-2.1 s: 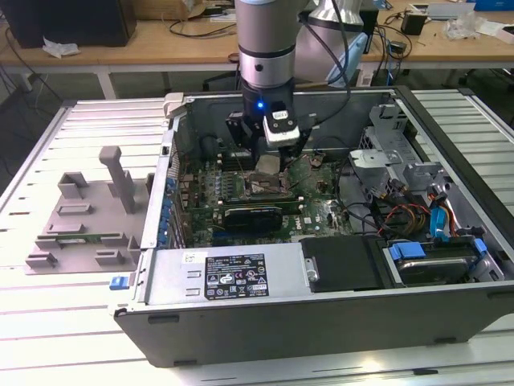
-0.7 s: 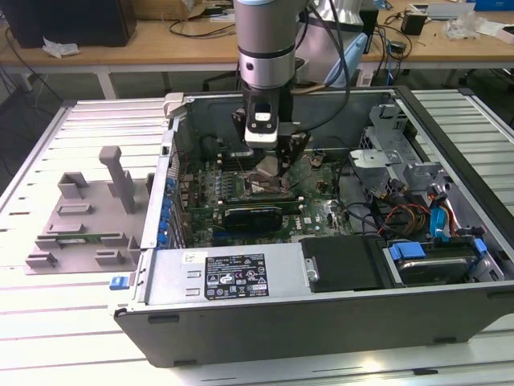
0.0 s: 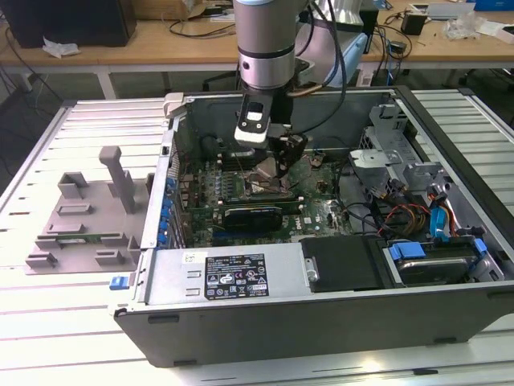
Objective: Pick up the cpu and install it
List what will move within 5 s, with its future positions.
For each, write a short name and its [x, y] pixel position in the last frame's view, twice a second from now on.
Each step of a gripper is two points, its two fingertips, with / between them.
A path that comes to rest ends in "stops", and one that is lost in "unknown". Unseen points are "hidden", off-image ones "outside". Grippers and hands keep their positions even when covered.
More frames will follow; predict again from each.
gripper: [281, 176]/[263, 164] [280, 177]/[264, 164] [278, 179]/[266, 164] [277, 180]/[267, 165] [276, 181]/[268, 165] [274, 183]/[270, 166] [273, 184]/[270, 168] [272, 181]/[269, 166] [272, 183]/[269, 168] [270, 186]/[267, 171] [266, 189]/[264, 173]

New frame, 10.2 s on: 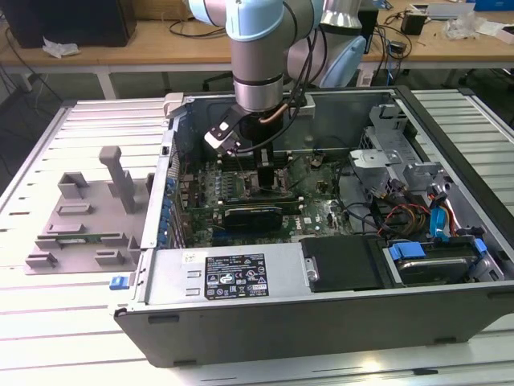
gripper: [266, 193]/[264, 177] [266, 193]/[264, 176] [266, 190]/[264, 173] [266, 184]/[264, 167] [266, 184]/[264, 167] [266, 180]/[265, 174] [265, 177]/[265, 177] [265, 176]/[265, 176] [266, 171]/[266, 170] [266, 165]/[266, 165] [266, 165]/[266, 165]

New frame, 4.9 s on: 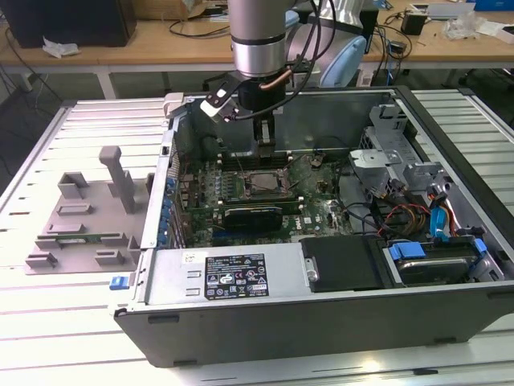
gripper: [266, 165]/[266, 165] [266, 165]/[266, 165] [266, 165]/[266, 164] [266, 164]/[266, 164] [269, 164]/[269, 164] [271, 160]/[271, 160] [273, 149]/[273, 149] [285, 149]/[285, 149] [286, 149]/[286, 149] [299, 149]/[299, 149] [313, 149]/[313, 149]

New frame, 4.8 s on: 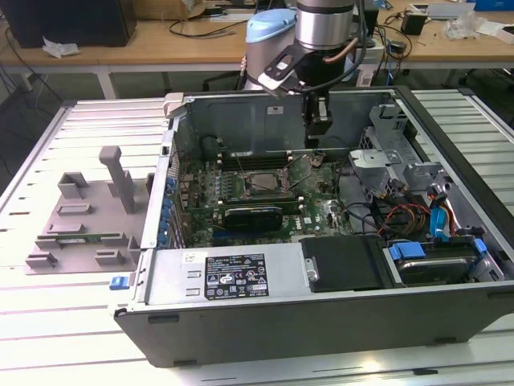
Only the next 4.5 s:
metal CPU socket retention frame: [298, 171] [298, 171] [298, 171] [298, 171] [298, 171] [298, 171] [293, 169] [290, 168] stops
gripper: [307, 149]/[307, 149] [318, 149]/[318, 149] [321, 154]/[321, 154] [321, 160]/[321, 160] [320, 165]/[320, 165] [317, 165]/[317, 165] [308, 165]/[307, 165] [303, 165]/[303, 165] [299, 165]/[299, 165] [295, 165]/[295, 165]

